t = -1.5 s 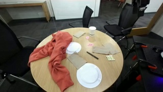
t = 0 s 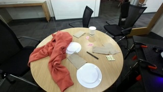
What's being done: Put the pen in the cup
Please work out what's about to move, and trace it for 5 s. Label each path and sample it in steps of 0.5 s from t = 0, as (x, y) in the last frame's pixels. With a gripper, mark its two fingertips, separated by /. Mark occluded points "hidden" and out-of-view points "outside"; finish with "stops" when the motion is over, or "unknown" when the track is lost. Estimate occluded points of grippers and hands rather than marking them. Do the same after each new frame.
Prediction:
gripper: (121, 21)/(122, 25) (111, 31)/(108, 36) (101, 38)/(96, 43) (96, 42)/(91, 47) (95, 44)/(90, 49) (95, 45)/(89, 50) (92, 48)/(87, 53) (91, 49)/(86, 54) (89, 51)/(85, 55) (87, 52)/(86, 53) (86, 51)/(85, 52)

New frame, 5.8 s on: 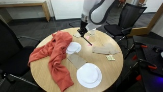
black pen: (87, 41) (87, 38) (87, 34) (88, 31) (87, 28) (87, 25) (87, 23) (89, 21) (91, 19) (93, 20) (93, 21)
gripper: (83, 36)/(82, 37) (83, 27)/(82, 28) (83, 28)/(83, 28) (83, 26)/(83, 27) (84, 23)/(83, 23) (84, 20)/(84, 20) (86, 16)/(85, 16) (90, 12)/(89, 12) (92, 11)/(91, 11) (94, 13)/(93, 13) (94, 13)/(93, 13)

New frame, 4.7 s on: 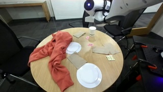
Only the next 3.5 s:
black pen: (93, 20) (93, 21) (92, 23) (92, 25) (92, 28) (92, 31) stops
gripper: (94, 13)/(94, 13) (94, 14)/(93, 14) (94, 15)/(93, 15) (93, 18)/(92, 18) (93, 19)/(92, 19) (96, 18)/(90, 18) (96, 14)/(88, 14) (96, 9)/(88, 8)

